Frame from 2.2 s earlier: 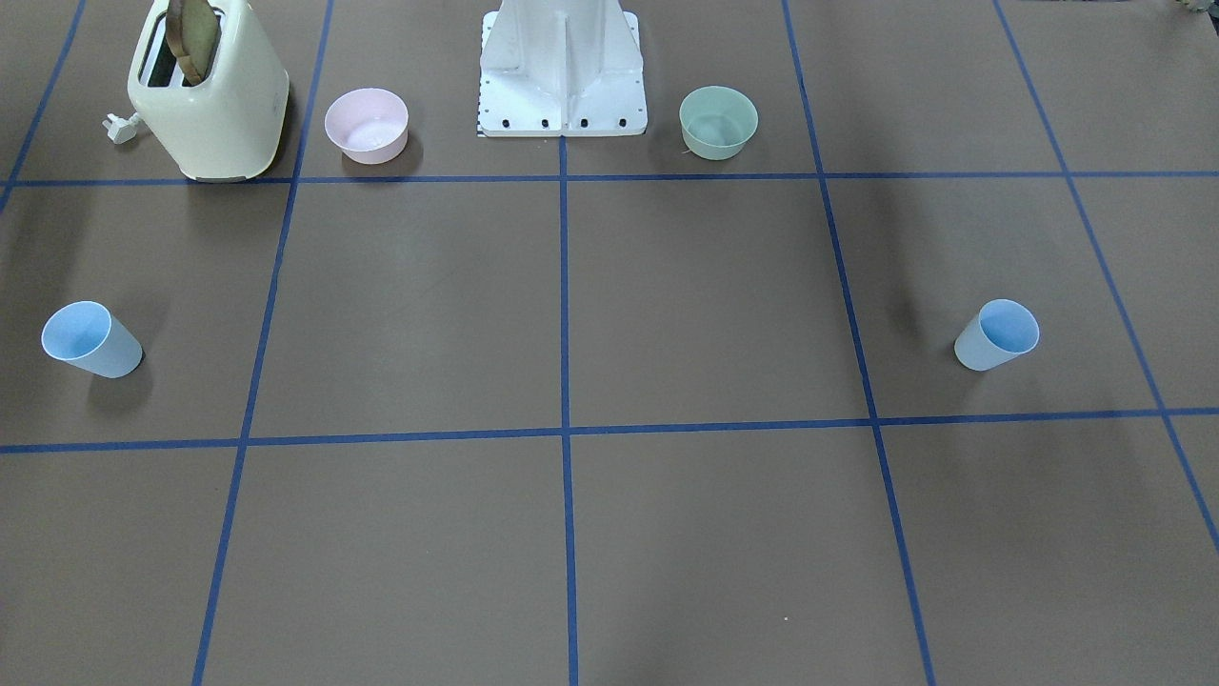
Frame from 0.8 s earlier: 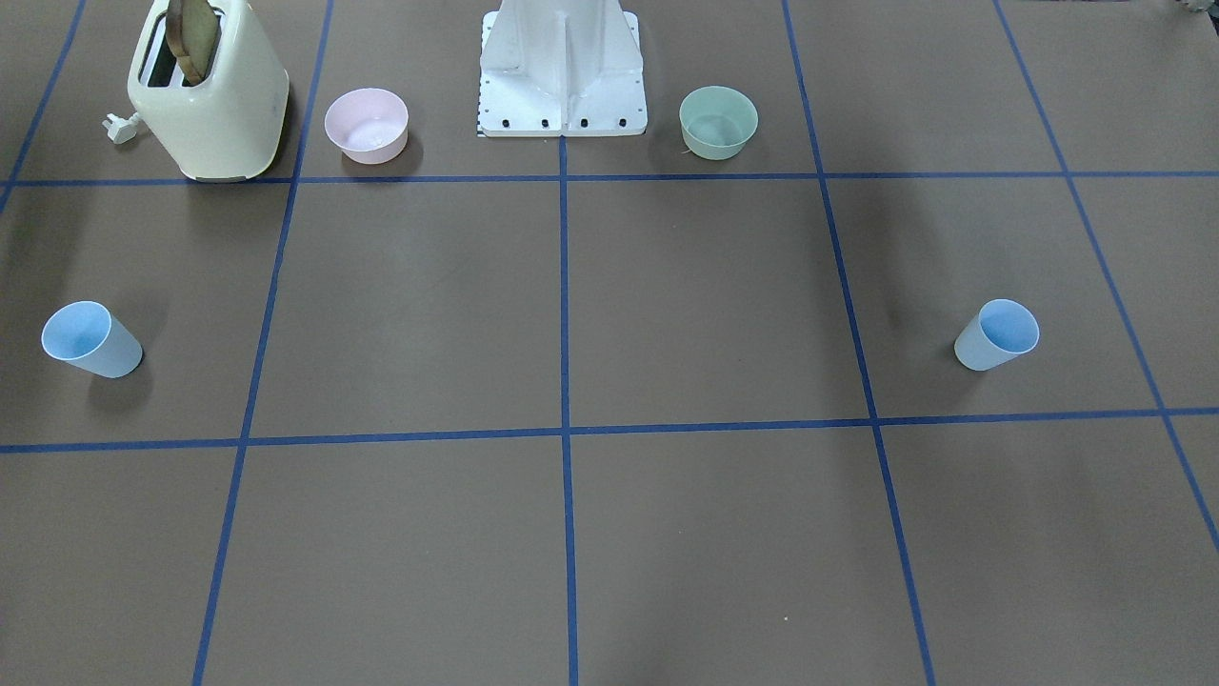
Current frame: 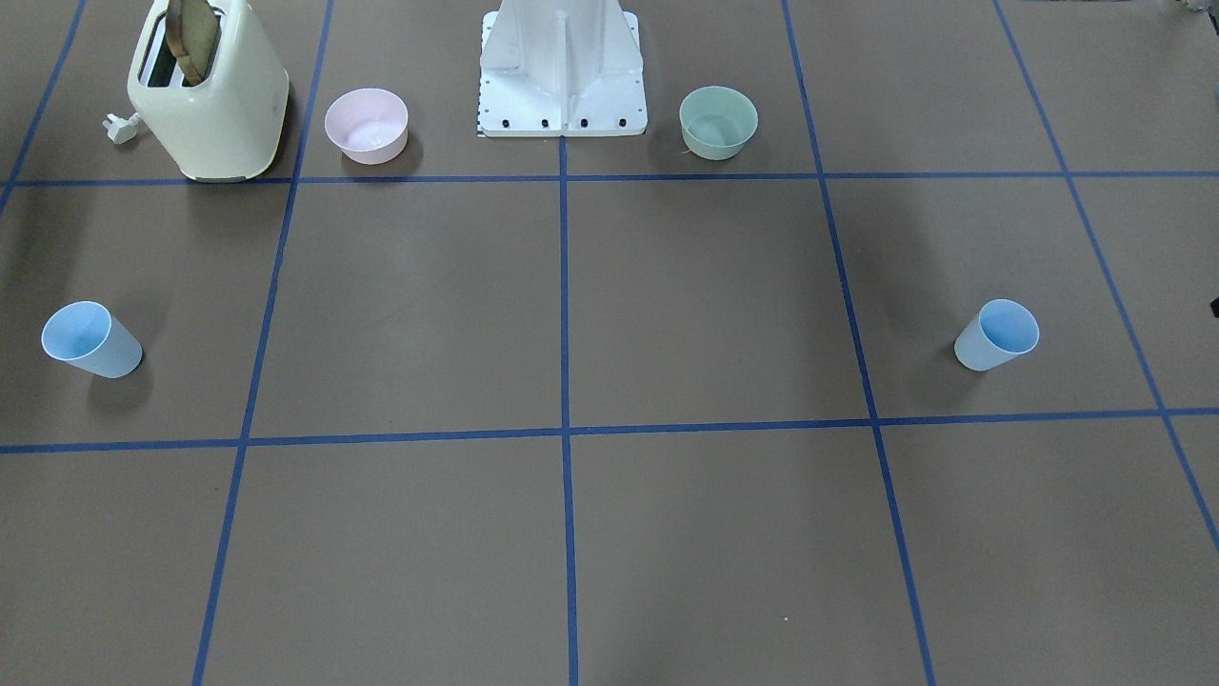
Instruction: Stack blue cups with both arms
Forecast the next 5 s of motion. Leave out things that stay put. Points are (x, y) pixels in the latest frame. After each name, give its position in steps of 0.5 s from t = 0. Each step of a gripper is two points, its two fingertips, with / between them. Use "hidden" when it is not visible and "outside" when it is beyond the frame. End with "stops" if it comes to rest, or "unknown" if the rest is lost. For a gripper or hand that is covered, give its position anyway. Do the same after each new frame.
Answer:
light blue cup: (996, 335) (996, 335) (995, 335) (986, 329) (976, 324) (949, 317) (784, 301) (654, 289) (617, 282) (580, 275) (568, 272)
robot's left gripper: outside/(1204, 318) (1132, 360)/(1060, 348) (1091, 356)/(1030, 345) (1054, 346)/(1024, 339) (1023, 339)/(1021, 338) (965, 323)/(963, 322) (765, 312)/(763, 312) (617, 286)/(615, 286) (592, 277)/(590, 277) (591, 277)/(582, 275) (625, 270)/(563, 258)

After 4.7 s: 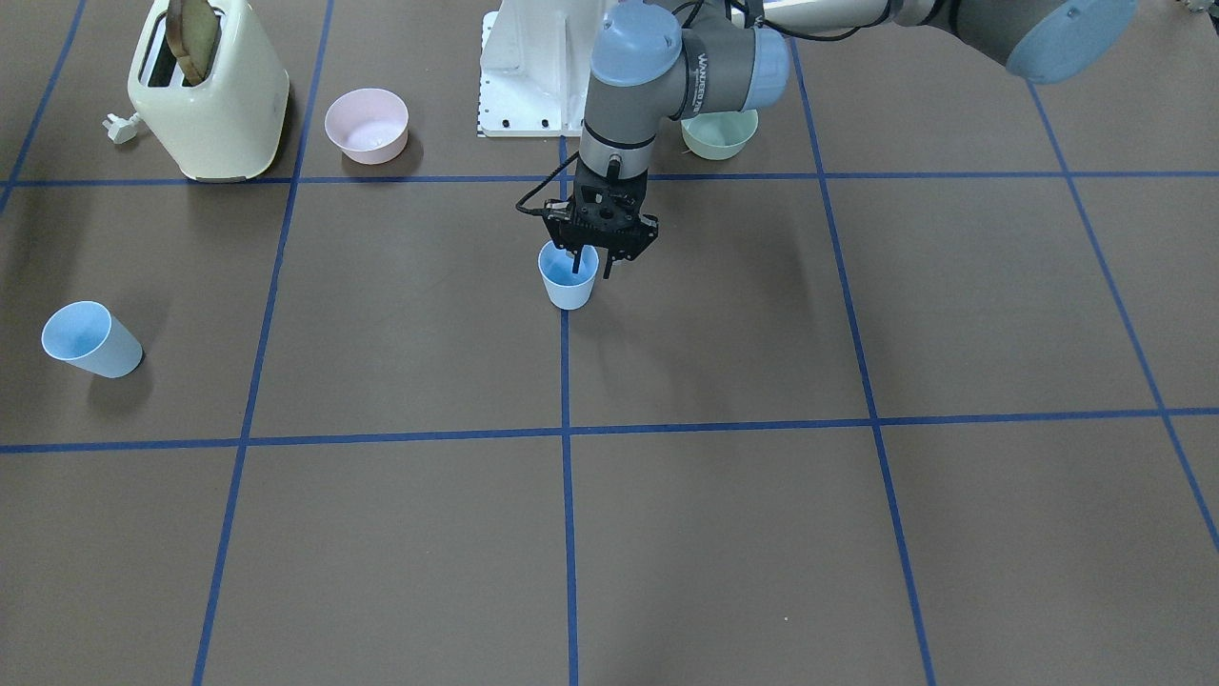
light blue cup: (91, 339) (91, 339) (91, 339) (91, 339) (91, 339) (91, 339) (95, 337) (109, 329) (197, 317) (341, 303) (472, 288)
robot's left gripper: (599, 278)/(574, 274) (657, 272)/(587, 257) (884, 306)/(803, 285) outside/(1174, 312) outside outside outside outside outside outside outside
robot's right gripper: outside outside outside (8, 302)/outside (55, 305)/outside (82, 323)/(6, 331) (88, 338)/(38, 344) (89, 333)/(86, 333) (115, 337)/(113, 338) (279, 336)/(277, 336) (460, 277)/(458, 277)

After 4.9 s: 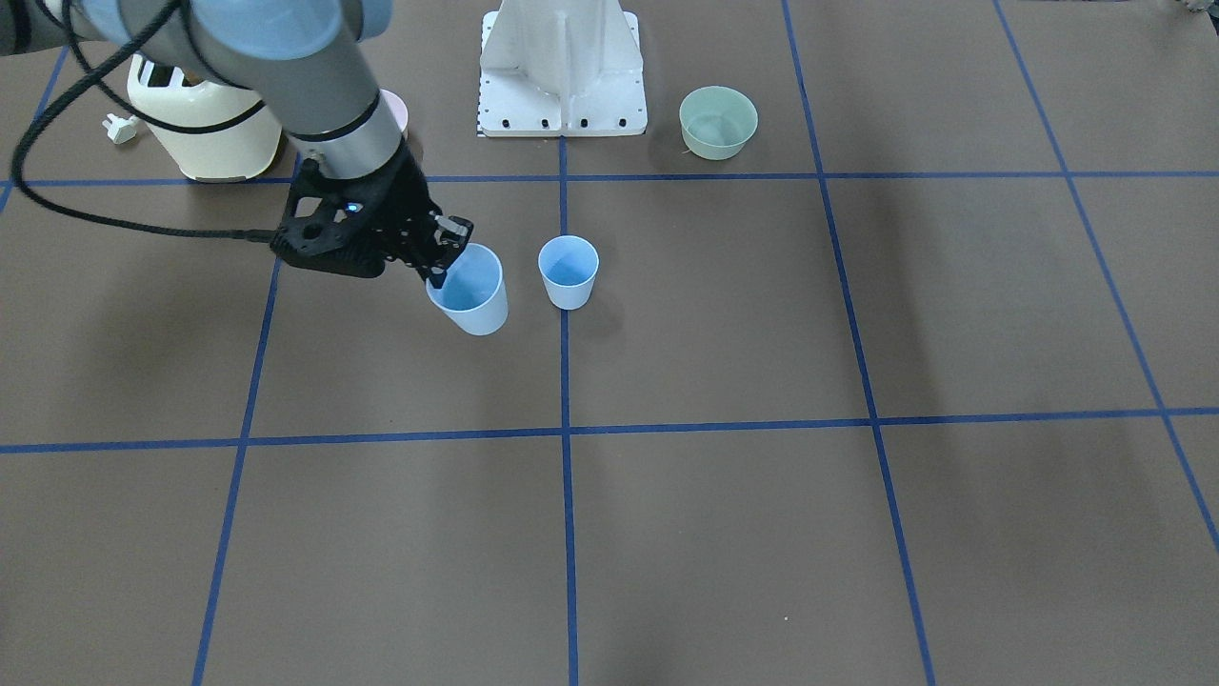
light blue cup: (469, 290) (503, 275) (537, 259) (571, 244) (568, 263) stops
robot's right gripper: (445, 284)/(443, 284) (536, 240)/(534, 239) (545, 233)/(543, 233) (551, 229)/(549, 228) (565, 238)/(529, 229) (541, 275)/(468, 256) (295, 369)/(204, 364) outside outside outside outside

